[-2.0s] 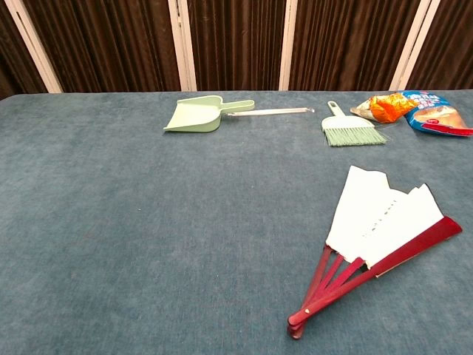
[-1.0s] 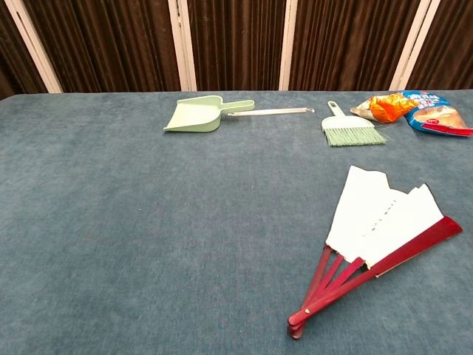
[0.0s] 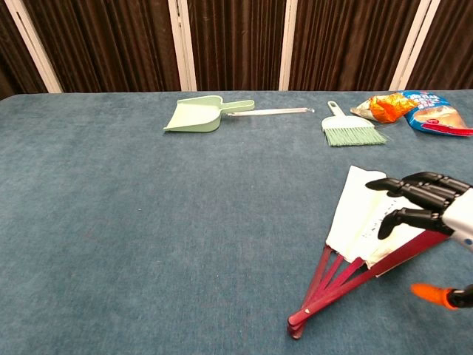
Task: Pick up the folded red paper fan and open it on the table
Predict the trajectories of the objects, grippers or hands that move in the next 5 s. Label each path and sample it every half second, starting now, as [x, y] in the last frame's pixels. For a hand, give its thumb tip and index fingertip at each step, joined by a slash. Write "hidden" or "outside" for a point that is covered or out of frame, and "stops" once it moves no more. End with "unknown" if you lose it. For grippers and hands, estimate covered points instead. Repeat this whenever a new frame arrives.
red paper folding fan: [377, 234] [377, 234] [377, 234] [379, 237] [382, 243] [381, 246] [379, 246] [356, 222] [292, 163] [205, 130] [74, 152]
right robot hand: [412, 288]/[381, 237] [399, 291]/[369, 246] [393, 293]/[369, 257] [389, 294]/[375, 268] [385, 293]/[383, 276] [380, 289]/[384, 277] [377, 281]/[385, 271] [349, 243]/[359, 234] [293, 171]/[306, 157] [210, 133]/[220, 114] [38, 139]/[49, 119]

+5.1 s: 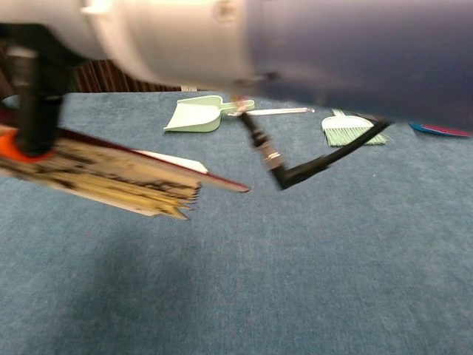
red paper folding fan: [46, 159] [18, 166] [11, 171] [11, 174] [23, 161] [35, 142] [55, 125] [85, 98] [144, 78] [194, 82] [209, 97]
right robot hand: [0, 143]/[11, 122] [0, 151]/[0, 131] outside outside outside [0, 132]/[13, 106] [47, 114]/[57, 92] [136, 92]/[140, 70] [206, 69]/[219, 49] [260, 78]/[279, 63] [285, 97]/[304, 84]
left robot hand: outside outside [0, 203]/[15, 152] [19, 202]/[41, 157] [29, 193]/[43, 156] [35, 180]/[43, 154] [26, 155]/[28, 138] outside outside outside outside

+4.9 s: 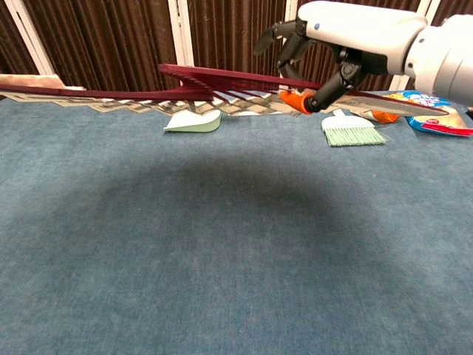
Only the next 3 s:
red paper folding fan: [206, 95] [219, 102] [209, 141] [242, 187] [251, 201] [251, 207] [251, 207]
right robot hand: [281, 95]/[300, 81] [299, 105]/[321, 96] [324, 149]/[291, 113] [360, 158]/[333, 111] [394, 154]/[356, 96] [421, 149]/[379, 90] outside

